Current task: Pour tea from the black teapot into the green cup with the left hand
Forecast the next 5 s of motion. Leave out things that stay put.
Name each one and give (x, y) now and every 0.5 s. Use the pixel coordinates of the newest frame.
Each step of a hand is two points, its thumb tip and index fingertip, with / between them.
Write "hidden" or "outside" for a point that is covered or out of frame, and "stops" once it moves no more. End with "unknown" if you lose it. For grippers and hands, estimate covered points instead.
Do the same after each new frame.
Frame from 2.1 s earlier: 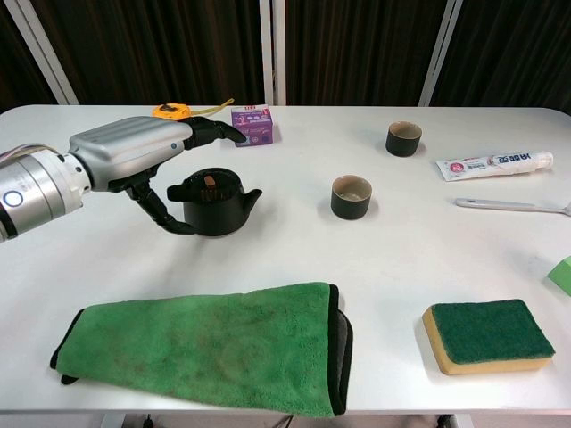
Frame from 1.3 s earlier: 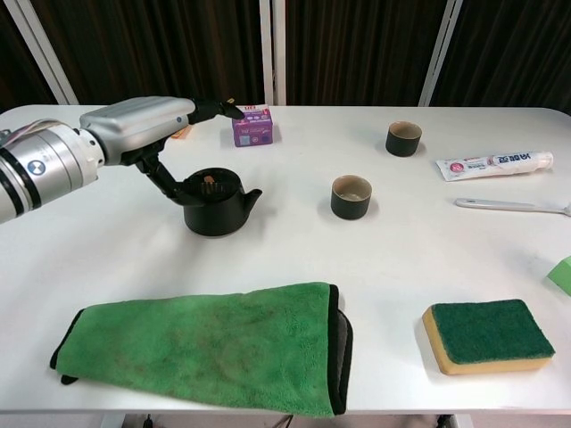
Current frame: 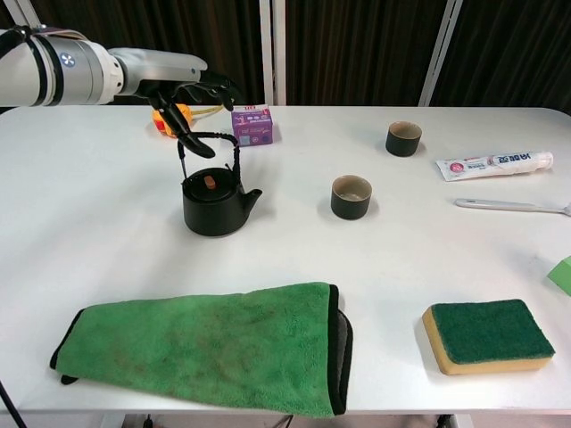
black teapot: (216, 192) (216, 192) (216, 192) (216, 193) (216, 194) (216, 195) (216, 195) (214, 198) (211, 187) (215, 185) (217, 179)
five-fingered robot hand: (212, 154)/(232, 107) (244, 142)/(233, 134) (251, 145)/(226, 152) (257, 158)/(227, 165) (251, 166)/(217, 170) (248, 175)/(210, 174) (244, 184)/(207, 173) (236, 186)/(203, 167) (243, 170)/(201, 152) (250, 159)/(204, 150) (244, 156)/(204, 143)

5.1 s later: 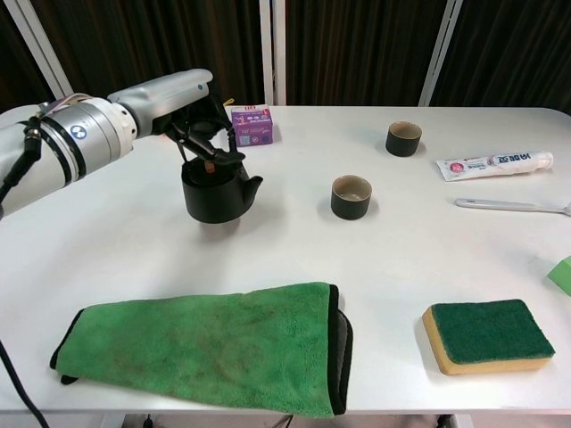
black teapot: (217, 178) (220, 174) (216, 169) (214, 165) (233, 168) (253, 172) (256, 171) (276, 166) (298, 155) (308, 151) (312, 146)
five-fingered robot hand: (244, 156)/(203, 142) (247, 145)/(205, 137) (243, 140)/(202, 133) (244, 141)/(205, 133) (266, 147)/(226, 137) (289, 155)/(250, 142) (293, 154)/(253, 141) (316, 150)/(277, 135) (341, 140)/(303, 123) (352, 137)/(316, 120) (358, 136)/(323, 119)

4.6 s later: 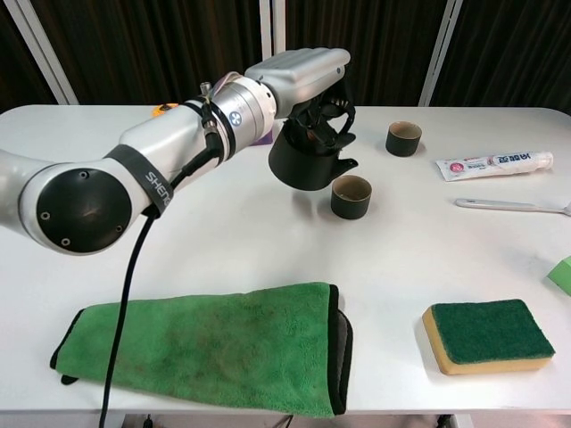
black teapot: (310, 150) (313, 145) (315, 141) (316, 139) (316, 136) (317, 133) (318, 132) (317, 130) (314, 127) (311, 125) (307, 124)
five-fingered robot hand: (354, 136)/(319, 119) (359, 135)/(325, 118) (363, 135)/(331, 117) (364, 134)/(334, 116) (364, 132)/(335, 114) (365, 129)/(336, 111) (366, 128)/(337, 110) (365, 128)/(337, 109) (362, 126)/(334, 108) (358, 125)/(331, 106) (355, 124)/(327, 106)

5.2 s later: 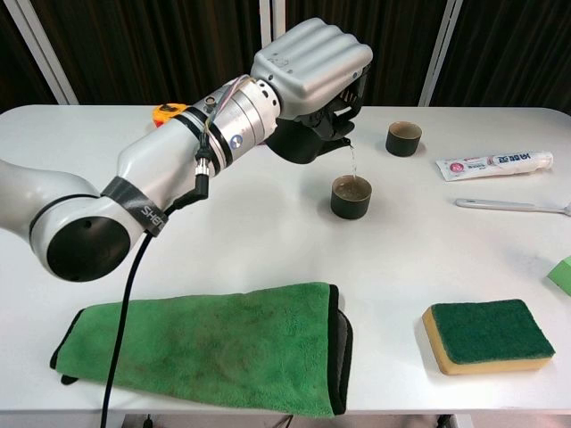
black teapot: (306, 125) (303, 128) (315, 122) (266, 111) (190, 147) (157, 170) (159, 187) (159, 191) stops
five-fingered robot hand: (353, 125)/(326, 106) (352, 126)/(321, 107) (365, 105)/(327, 90) (300, 78)/(259, 71) (217, 117)/(173, 110) (183, 145)/(140, 139) (182, 159)/(145, 154) (190, 148)/(155, 154) (186, 137)/(166, 145) (166, 136)/(160, 120) (84, 111)/(90, 63)

